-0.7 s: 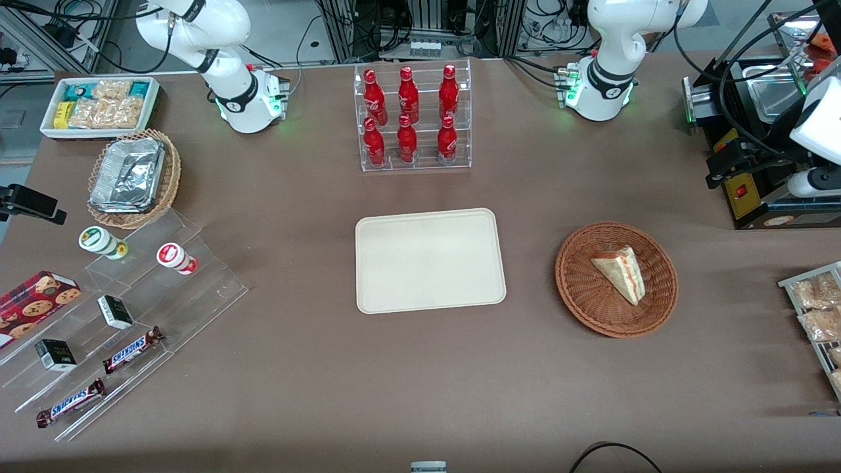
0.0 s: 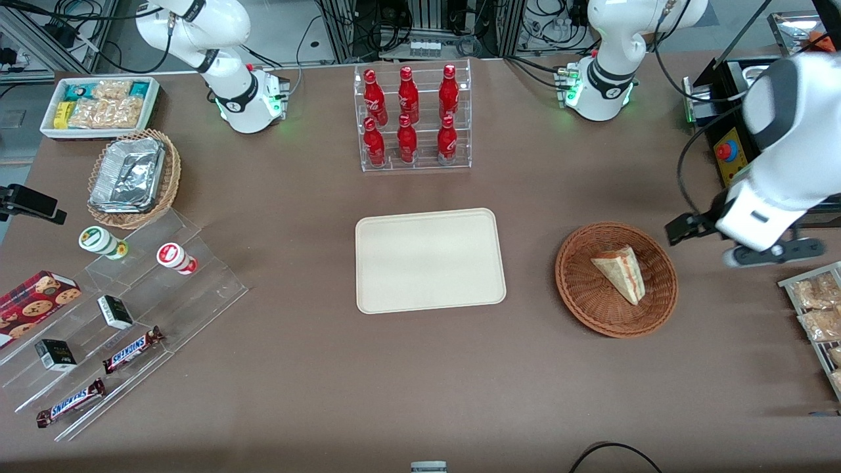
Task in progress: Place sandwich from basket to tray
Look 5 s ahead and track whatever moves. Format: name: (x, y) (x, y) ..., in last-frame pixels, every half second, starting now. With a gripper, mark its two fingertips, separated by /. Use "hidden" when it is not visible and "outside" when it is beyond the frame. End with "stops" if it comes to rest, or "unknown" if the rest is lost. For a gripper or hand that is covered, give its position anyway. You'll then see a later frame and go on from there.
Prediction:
triangular sandwich: (622, 273) (622, 273) (622, 273) (628, 273) (588, 264) (503, 254) (442, 254) (422, 251) stops
gripper: (671, 242)/(718, 235) (627, 264)/(656, 244) (608, 267)/(634, 248) (616, 272)/(629, 262) (608, 246)/(615, 243) (488, 226)/(495, 225) (432, 235)/(438, 234) (415, 237)/(425, 236) (400, 239)/(437, 234) (500, 219)/(545, 203) (642, 183)/(696, 173)

